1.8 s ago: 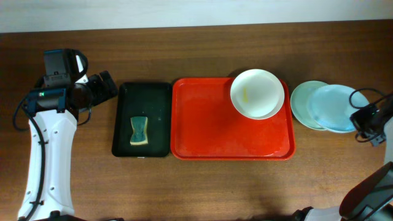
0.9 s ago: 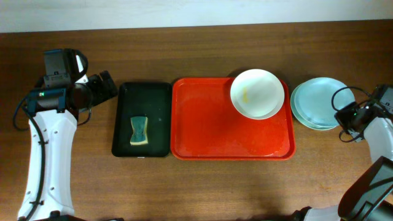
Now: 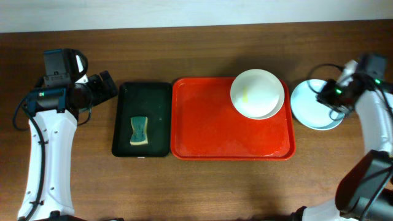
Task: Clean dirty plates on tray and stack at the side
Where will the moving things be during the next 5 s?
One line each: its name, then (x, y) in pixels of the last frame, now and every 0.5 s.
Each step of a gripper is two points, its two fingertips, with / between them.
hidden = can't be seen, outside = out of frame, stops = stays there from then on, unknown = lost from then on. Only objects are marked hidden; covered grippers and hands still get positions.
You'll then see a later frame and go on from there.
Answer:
white plate: (257, 94) (257, 94) (255, 96) (246, 105) (228, 114) (219, 118) (219, 118) (219, 118) (220, 118) (219, 117) (215, 117)
robot's right gripper: (314, 94)/(321, 98) (282, 93)/(289, 94) (278, 96)/(285, 96) (276, 106)/(276, 106) (244, 120)/(247, 121) (236, 112)/(259, 115) (245, 112)/(252, 113) (245, 113)/(248, 113) (242, 113)/(245, 113) (245, 113)/(245, 113) (240, 113)/(242, 113)

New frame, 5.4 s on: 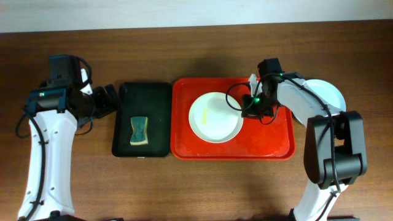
green and yellow sponge: (139, 131) (139, 131) (139, 131) (139, 131) (139, 131) (139, 131) (139, 131) (139, 131) (138, 126) (135, 118) (132, 110)
robot's left gripper: (89, 118)/(119, 103) (125, 123)/(154, 119) (135, 125)/(148, 124) (135, 132)/(147, 131) (131, 131)/(138, 130) (131, 130)/(139, 129) (135, 130)/(144, 129) (135, 131)/(144, 131) (138, 133)/(142, 132) (136, 120)/(136, 120) (128, 97)/(128, 97)

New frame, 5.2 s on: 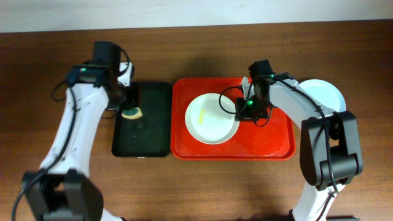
white plate: (212, 118) (212, 118) (212, 118) (211, 118) (204, 119) stops
green and yellow sponge: (131, 107) (149, 113) (153, 114) (154, 114) (151, 114) (166, 111) (187, 119) (188, 120) (188, 120) (190, 117) (193, 108)
robot's left gripper: (133, 104)/(133, 104) (154, 113)/(154, 113) (155, 112)/(155, 112) (156, 111)/(156, 111) (153, 112)/(153, 112) (168, 108)/(168, 108) (188, 116)/(188, 116) (190, 118)/(190, 118) (190, 118)/(190, 118) (194, 117)/(194, 117) (192, 98)/(192, 98)
robot's right gripper: (235, 119)/(238, 119) (235, 118)/(238, 118) (238, 116)/(238, 116) (234, 116)/(237, 117) (230, 118)/(230, 118) (229, 118)/(229, 118) (229, 118)/(229, 118) (228, 117)/(231, 118) (228, 118)/(230, 118) stops

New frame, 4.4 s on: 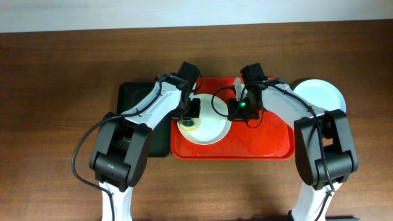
green and yellow sponge: (189, 120) (193, 106) (192, 114) (198, 117) (193, 103) (192, 115) (212, 119) (192, 107) (192, 114) (195, 110) (193, 118)
robot's left gripper: (191, 118)/(191, 118) (195, 104)/(195, 104) (194, 113)/(194, 113) (202, 116)/(202, 116) (195, 101)/(195, 101) (194, 115)/(194, 115) (216, 118)/(216, 118) (193, 106)/(193, 106) (197, 113)/(197, 113) (206, 112)/(206, 112) (192, 114)/(192, 114)

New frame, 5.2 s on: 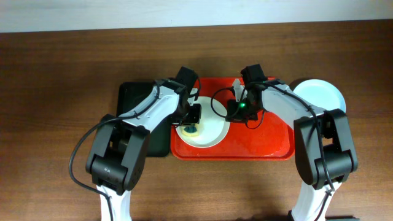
white plate: (203, 122) (202, 122) (202, 122) (202, 122) (202, 122) (202, 122) (202, 122) (202, 122) (201, 122) (209, 119) (202, 112)
green and yellow sponge: (191, 125) (197, 124) (193, 121) (195, 118) (180, 113) (143, 121) (143, 132) stops
robot's left gripper: (194, 124)/(194, 124) (209, 129)/(209, 129) (193, 114)/(193, 114) (199, 119)/(199, 119) (186, 106)/(186, 106) (142, 118)/(142, 118) (137, 133)/(149, 132) (94, 88)/(126, 77) (82, 91)/(114, 77) stops
robot's right gripper: (226, 119)/(226, 119) (226, 119)/(227, 119) (226, 119)/(226, 119) (226, 119)/(226, 119) (226, 119)/(226, 119) (226, 119)/(226, 119) (226, 119)/(226, 119) (225, 119)/(227, 119) (225, 117)/(226, 117) (240, 119)/(240, 119) (236, 109)/(236, 109)

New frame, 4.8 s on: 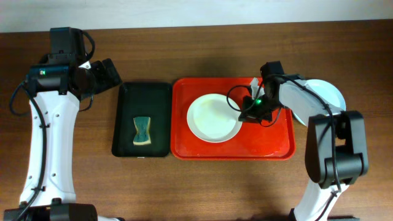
white plate: (214, 118) (184, 104) (165, 102) (153, 108) (147, 112) (144, 113) (141, 118) (138, 120) (141, 113) (147, 114) (204, 111)
robot's right gripper: (239, 119)/(239, 119) (214, 99)/(214, 99) (187, 100)/(187, 100) (183, 102)/(183, 102) (170, 108)/(170, 108) (160, 103)/(160, 102) (148, 110)/(148, 110) (147, 109)/(147, 109) (154, 102)/(154, 102) (170, 107)/(170, 106) (223, 87)/(223, 87)

